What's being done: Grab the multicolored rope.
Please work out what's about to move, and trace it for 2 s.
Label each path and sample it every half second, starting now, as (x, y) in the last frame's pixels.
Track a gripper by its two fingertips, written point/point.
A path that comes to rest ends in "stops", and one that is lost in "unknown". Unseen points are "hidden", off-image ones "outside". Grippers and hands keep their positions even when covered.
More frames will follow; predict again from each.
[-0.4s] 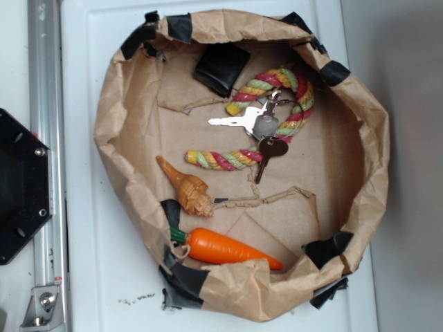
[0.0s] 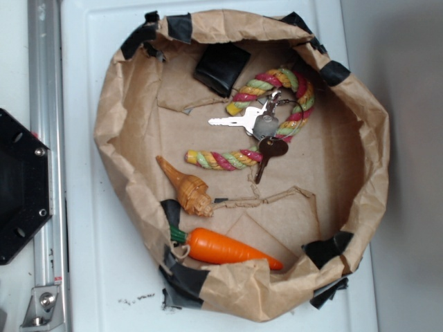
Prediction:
robot's right gripper: outside (161, 106)/(184, 197) (212, 125)/(225, 191) (232, 152)/(241, 209) (240, 162)/(245, 191)

